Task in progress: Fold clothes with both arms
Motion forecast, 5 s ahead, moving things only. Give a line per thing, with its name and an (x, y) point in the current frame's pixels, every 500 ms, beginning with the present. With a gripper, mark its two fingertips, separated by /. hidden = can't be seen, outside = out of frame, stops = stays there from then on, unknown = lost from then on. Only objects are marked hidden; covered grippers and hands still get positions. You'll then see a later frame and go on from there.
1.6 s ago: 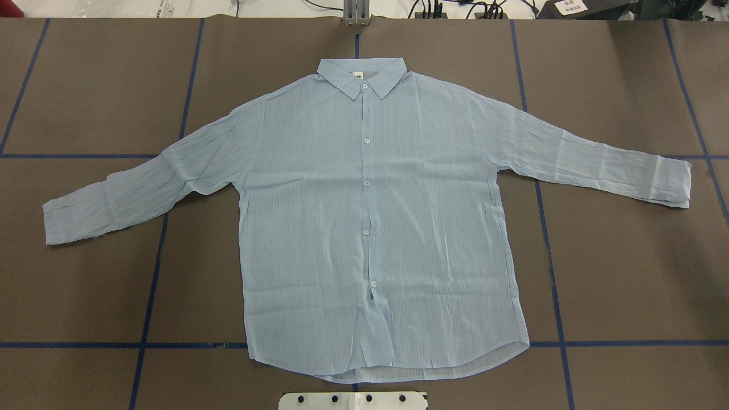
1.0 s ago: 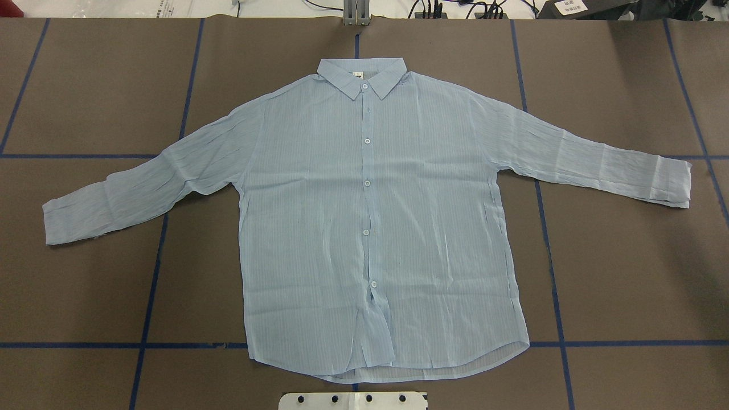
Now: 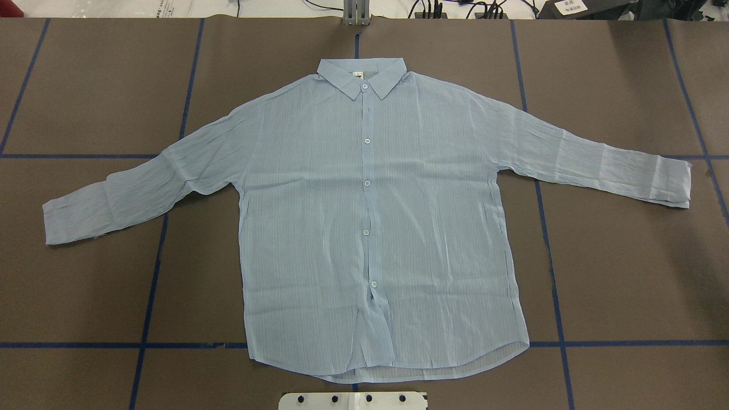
robot's right gripper: outside outside (715, 163)/outside (699, 161)/outside (673, 158)/(710, 161) (664, 160)/(700, 165) (666, 164)/(700, 169) (670, 168)/(696, 171) (673, 165)/(683, 167) (670, 156)/(671, 156) (618, 135)/(619, 136)

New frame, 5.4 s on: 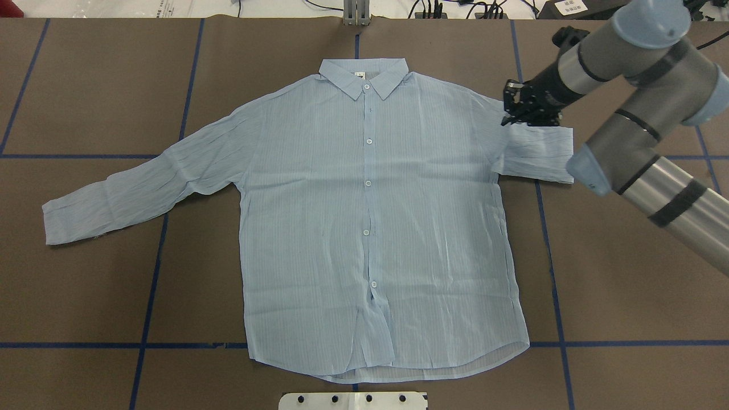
robot's left gripper: outside outside outside outside outside outside/(1, 150) (4, 173)/(39, 174) (30, 199)/(61, 199) (34, 206)/(65, 206) (40, 210)/(67, 211) (59, 208)/(64, 207)
robot's right gripper: (507, 123)/(507, 123) (380, 105)/(381, 106) (319, 105)/(320, 106) (304, 110)/(309, 114) (281, 104)/(310, 127) (303, 107)/(338, 138) (353, 123)/(388, 155) (358, 125)/(394, 157) (361, 127)/(396, 158) stops

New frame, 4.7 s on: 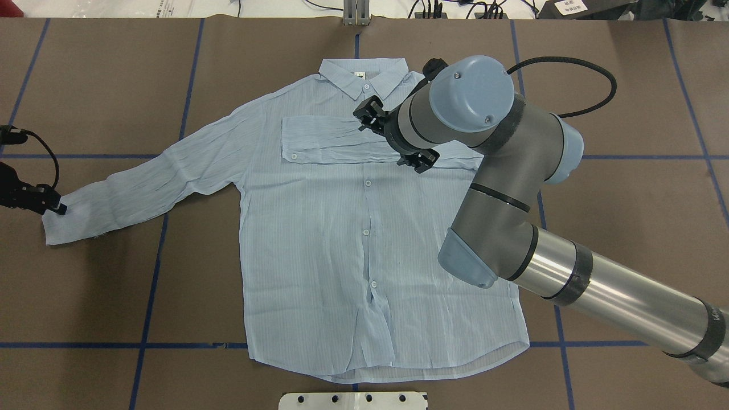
light blue button-up shirt: (345, 221) (345, 221) (353, 223) (363, 225) (372, 227) stops
robot's left gripper: (46, 211)/(65, 211) (70, 200)/(71, 200) (136, 158)/(137, 158) (281, 141)/(281, 141) (378, 118)/(378, 118) (408, 124)/(410, 122) (395, 141)/(426, 116) (330, 172)/(369, 144) (323, 171)/(362, 143) stops
robot's right gripper: (364, 128)/(399, 159) (364, 128)/(399, 159) (396, 126)/(432, 154) (455, 120)/(493, 142) (508, 118)/(548, 134) (527, 129)/(567, 143) (513, 159)/(551, 179) (497, 232)/(534, 258) (493, 291)/(528, 319) (500, 317)/(534, 343) (511, 331)/(528, 344)

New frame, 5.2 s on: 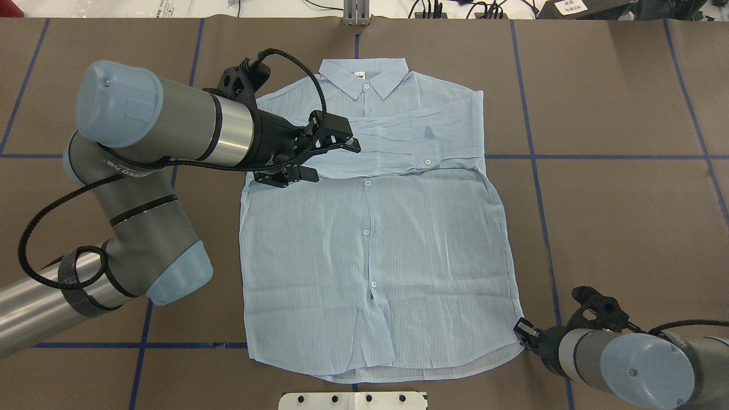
light blue button-up shirt: (375, 229) (375, 231) (375, 236) (375, 236) (375, 236) (375, 236) (375, 236) (376, 241) (380, 247) (378, 217) (373, 179)
robot's left gripper: (319, 174)/(357, 148) (314, 221)/(352, 197) (236, 333)/(276, 315) (227, 367)/(262, 352) (236, 368)/(264, 356) (244, 364)/(256, 359) (248, 359)/(249, 358) (249, 360)/(250, 360) (246, 364)/(246, 364) (257, 267)/(258, 267) (245, 167)/(245, 166)
robot's right gripper: (522, 339)/(526, 343) (525, 351)/(525, 351) (525, 362)/(525, 362) (524, 365)/(524, 365) (524, 365)/(524, 365) (524, 365)/(524, 365) (524, 364)/(525, 364) (524, 365)/(524, 365) (543, 351)/(543, 351) (544, 243)/(544, 243) (514, 158)/(514, 158)

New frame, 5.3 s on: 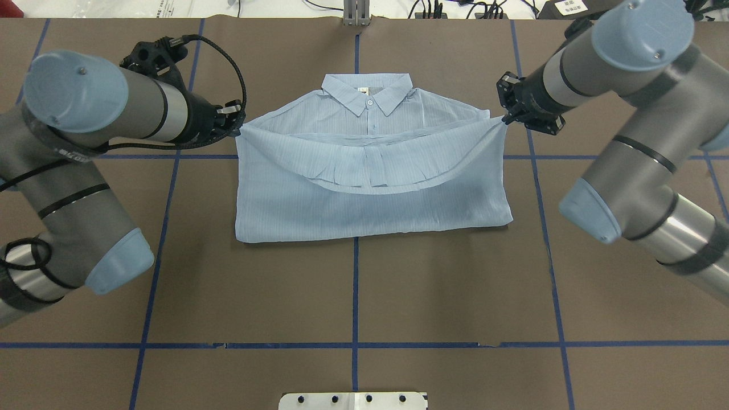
light blue button-up shirt: (370, 166) (370, 160) (370, 156) (370, 155) (370, 155) (370, 155) (370, 155) (372, 160) (373, 165) (378, 177) (409, 242)
robot's left gripper: (237, 131)/(238, 131) (242, 99)/(242, 99) (244, 99)/(244, 99) (238, 100)/(247, 97) (226, 99)/(250, 91) (223, 99)/(246, 91) (220, 99)/(244, 91) (218, 101)/(241, 93) (218, 100)/(241, 92) (217, 100)/(241, 92) (205, 117)/(229, 109)
robot's right gripper: (506, 120)/(506, 121) (488, 91)/(488, 91) (477, 88)/(477, 88) (473, 82)/(476, 85) (468, 83)/(492, 103) (480, 146)/(510, 174) (482, 174)/(512, 200) (490, 191)/(506, 203) (504, 212)/(504, 212) (502, 251)/(502, 252) (493, 380)/(493, 380)

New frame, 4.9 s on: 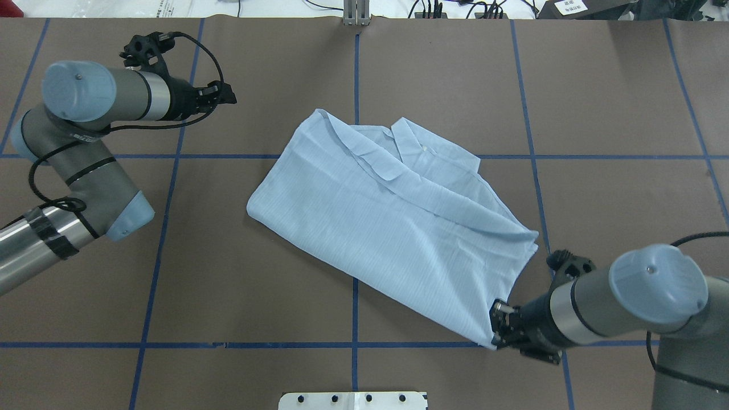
light blue button-up shirt: (400, 221) (417, 268) (415, 270) (415, 270) (415, 270) (403, 260) (375, 234) (351, 205) stops
robot's left gripper: (211, 109)/(234, 101) (198, 146)/(222, 135) (238, 212)/(263, 196) (260, 244)/(286, 228) (266, 247)/(289, 233) (278, 220)/(278, 220) (277, 122)/(277, 122) (281, 83)/(289, 79) (245, 111)/(276, 93) (229, 119)/(261, 101) (225, 121)/(256, 104)
robot's right gripper: (494, 343)/(495, 344) outside (479, 359)/(523, 390) (485, 317)/(526, 352) (485, 316)/(526, 350) (485, 314)/(526, 349) (484, 313)/(525, 347) (464, 293)/(503, 327) (434, 281)/(476, 301) (399, 297)/(445, 294) (388, 293)/(431, 280)

